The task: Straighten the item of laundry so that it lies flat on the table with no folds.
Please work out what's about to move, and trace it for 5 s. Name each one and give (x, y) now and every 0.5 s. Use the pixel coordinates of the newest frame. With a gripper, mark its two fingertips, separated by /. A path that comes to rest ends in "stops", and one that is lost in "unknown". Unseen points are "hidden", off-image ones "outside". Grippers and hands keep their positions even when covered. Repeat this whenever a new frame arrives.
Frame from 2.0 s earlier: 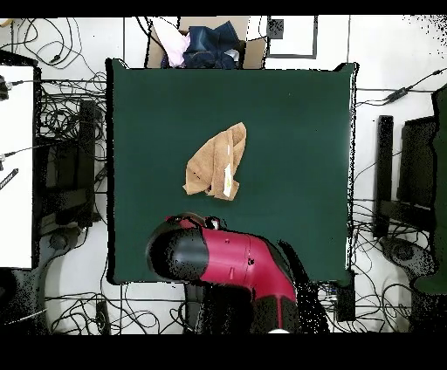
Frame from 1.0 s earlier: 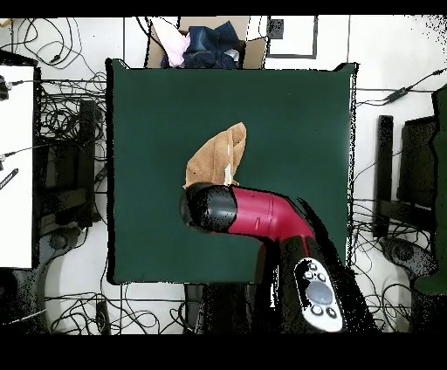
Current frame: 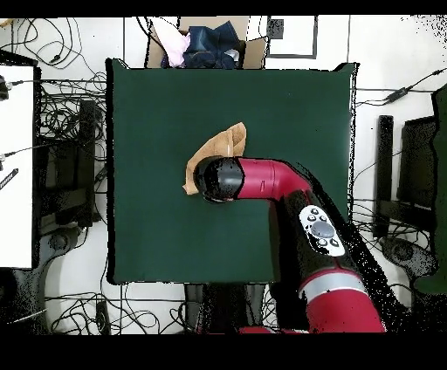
tan towel: (216, 164) (216, 164) (216, 164) (216, 164) (216, 164) (215, 165) (213, 166) (213, 167) (211, 167) (208, 169) (205, 174)
gripper: (207, 175)/(221, 174) (210, 163)/(223, 161) (219, 156)/(233, 153) (234, 163)/(247, 161) (234, 173)/(246, 170) (232, 175)/(244, 172) (230, 180)/(243, 177) (225, 184)/(237, 180) (220, 185)/(233, 182) (211, 191)/(223, 188) (194, 201)/(207, 198)

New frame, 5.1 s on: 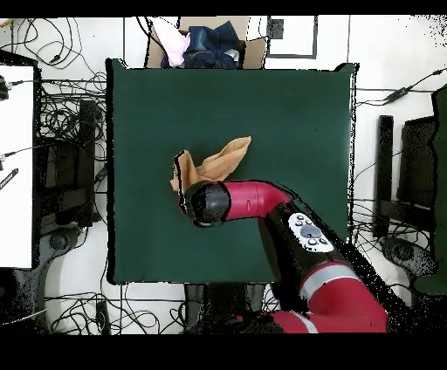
tan towel: (205, 175) (194, 182) (191, 184) stops
gripper: (190, 203)/(203, 200) (164, 218)/(177, 215) (163, 229)/(176, 226) (180, 232)/(194, 230) (186, 226)/(200, 224) (190, 209)/(204, 208) (198, 194)/(212, 193) (205, 196)/(218, 195) (202, 196)/(215, 195) (200, 197)/(213, 196) (197, 200)/(210, 199)

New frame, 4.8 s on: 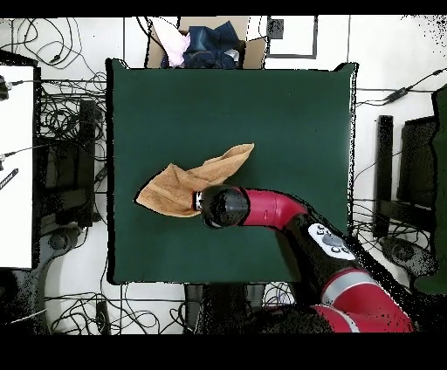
gripper: (198, 200)/(211, 199) (196, 200)/(209, 199) (195, 207)/(208, 206) (194, 220)/(207, 219) (189, 220)/(201, 219) (185, 219)/(198, 217) (188, 217)/(201, 215) (190, 206)/(204, 204) (193, 195)/(206, 193) (192, 195)/(205, 193) (183, 196)/(196, 194)

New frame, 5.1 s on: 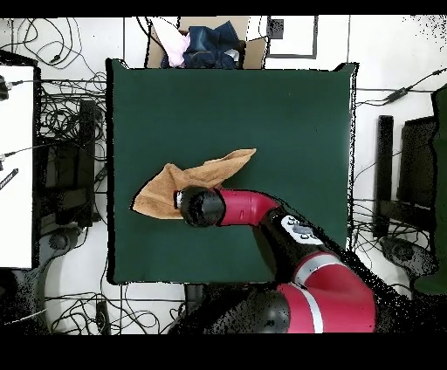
tan towel: (189, 186) (188, 186) (184, 187) (180, 184) (170, 179) (159, 177) (147, 178) stops
gripper: (182, 196)/(195, 194) (180, 196)/(192, 194) (174, 194)/(187, 192) (167, 189)/(179, 188) (154, 180)/(167, 180) (131, 174)/(144, 176) (120, 181)/(133, 183) (146, 232)/(160, 233) (169, 240)/(183, 240) (168, 227)/(182, 227) (168, 222)/(181, 222)

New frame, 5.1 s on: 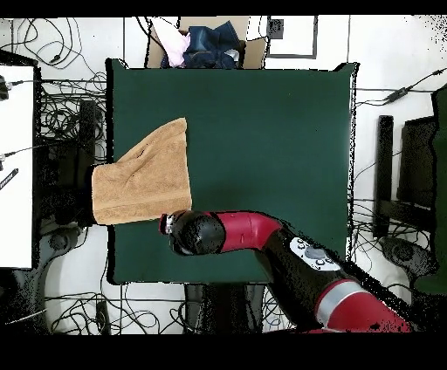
gripper: (167, 221)/(181, 221) (178, 211)/(191, 210) (188, 209)/(201, 208) (188, 210)/(200, 209) (182, 216)/(195, 215) (181, 218)/(193, 217) (178, 223)/(190, 222) (171, 234)/(184, 234) (163, 248)/(174, 253) (160, 259)/(168, 268) (176, 272)/(183, 282)

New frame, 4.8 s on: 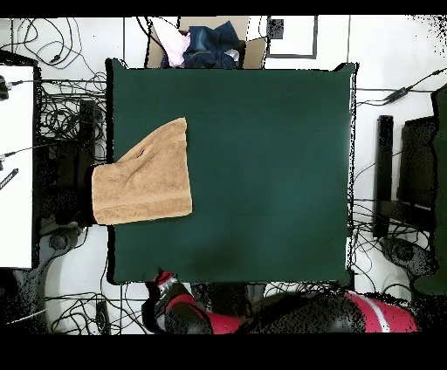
gripper: (161, 270)/(168, 280) (194, 271)/(199, 283) (211, 259)/(215, 271) (206, 241)/(210, 253) (195, 226)/(201, 237) (184, 227)/(192, 236) (185, 220)/(194, 228) (189, 207)/(198, 216) (194, 195)/(203, 203) (196, 188)/(204, 197) (190, 191)/(198, 199)

